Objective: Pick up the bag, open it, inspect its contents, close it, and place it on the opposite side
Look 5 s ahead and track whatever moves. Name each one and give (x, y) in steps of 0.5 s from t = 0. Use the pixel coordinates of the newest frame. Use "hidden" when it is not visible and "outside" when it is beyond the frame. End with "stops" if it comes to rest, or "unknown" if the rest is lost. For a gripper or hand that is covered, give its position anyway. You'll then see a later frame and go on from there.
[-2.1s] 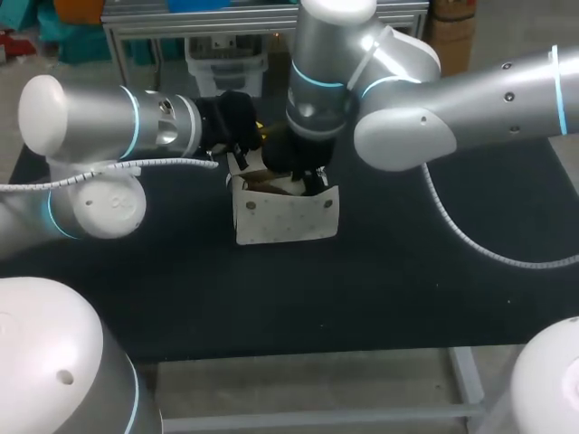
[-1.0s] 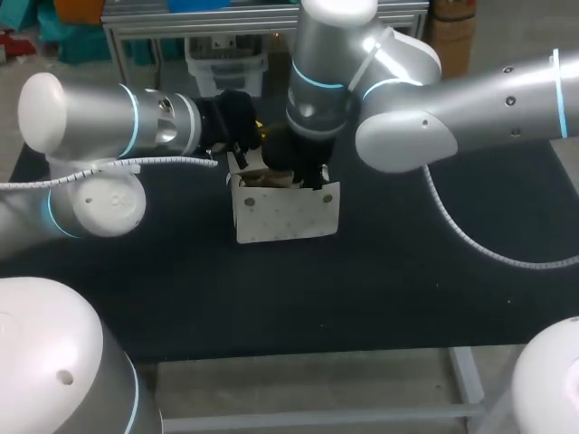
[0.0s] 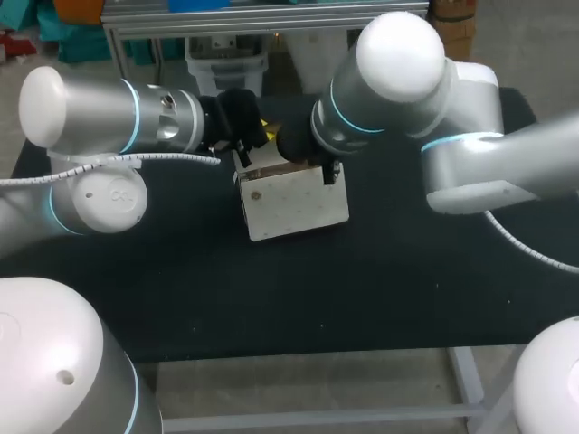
white handbag: (291, 190) (293, 189) (292, 191) (290, 193) (289, 196) (289, 204) (289, 213) stops
robot's left gripper: (268, 131) (273, 132) (273, 135) (272, 136) (274, 153) (274, 164) (274, 174) (278, 177) stops
robot's right gripper: (311, 154) (325, 162) (338, 172) (340, 182) (330, 193) (324, 205) (324, 217) (331, 217) (324, 215) stops

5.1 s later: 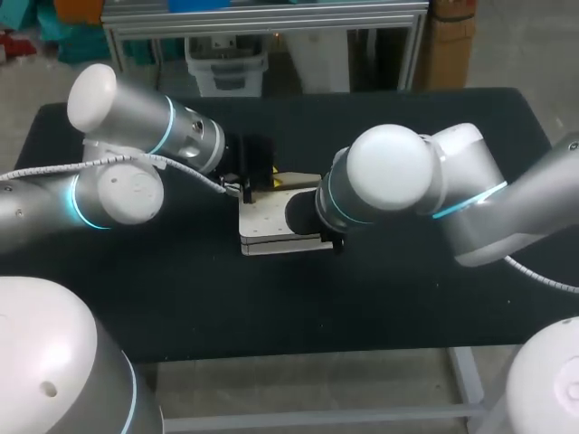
robot's left gripper: (276, 179) (277, 179) (279, 191) (276, 185) (269, 179) (268, 176) (265, 172) (266, 172) (269, 198) (270, 201) (267, 193)

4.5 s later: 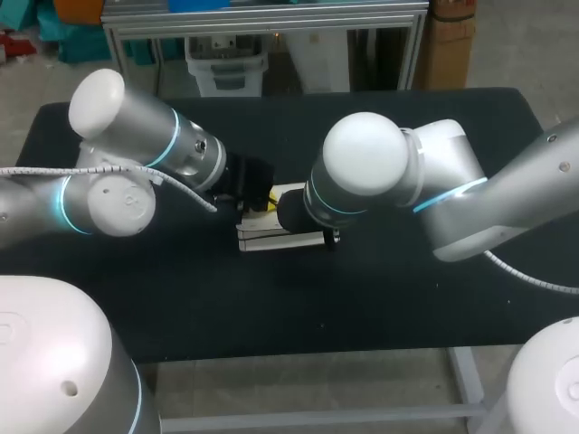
robot's left gripper: (270, 201) (267, 193) (262, 188) (262, 184) (253, 178) (246, 172) (247, 168) (241, 154) (234, 151) (229, 159) (230, 157)
robot's right gripper: (317, 218) (316, 217) (315, 217) (313, 212) (328, 191) (347, 172) (351, 169) (364, 163) (375, 161) (386, 166) (384, 170)

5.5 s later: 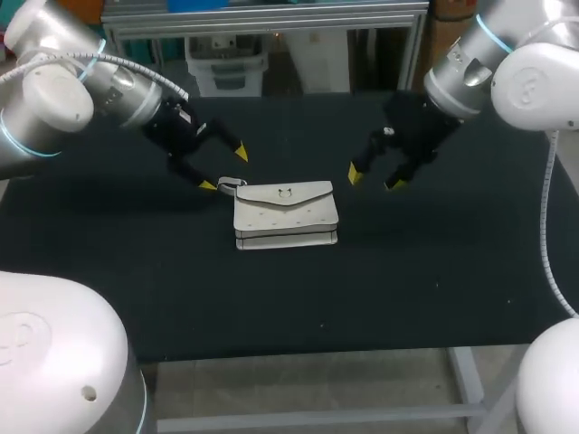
robot's left gripper: (226, 169) (226, 170) (229, 176) (234, 185) (237, 191) (239, 195) (240, 194) (242, 196) (241, 195) (242, 198) (244, 200)
robot's right gripper: (375, 180) (371, 180) (357, 188) (342, 194) (335, 192) (332, 191) (327, 189) (323, 191) (324, 193) stops

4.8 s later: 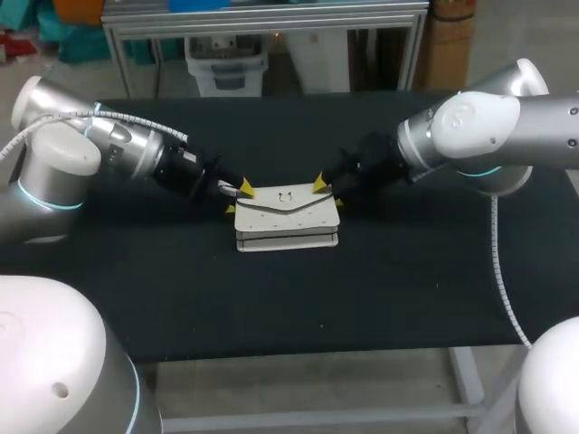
robot's left gripper: (243, 199) (245, 203) (239, 205) (246, 208) (244, 208) (245, 206) (254, 202) (249, 205) (249, 201) (248, 198) (249, 206)

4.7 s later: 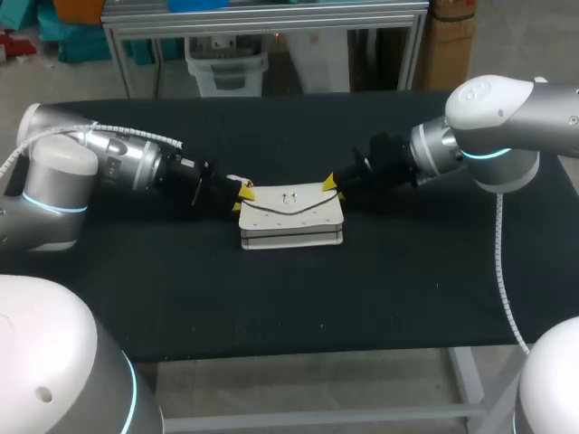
white handbag: (291, 216) (295, 220) (299, 223) (301, 222) (300, 221) (299, 221) (299, 221) (303, 219) (301, 218) (293, 214) (277, 208)
robot's left gripper: (247, 200) (251, 204) (253, 208) (254, 209) (253, 204) (250, 210) (258, 218) (259, 222) (259, 222) (246, 213) (239, 206)
robot's right gripper: (330, 192) (329, 190) (330, 191) (333, 194) (331, 190) (344, 185) (362, 180) (377, 176) (383, 177) (411, 171) (415, 170)

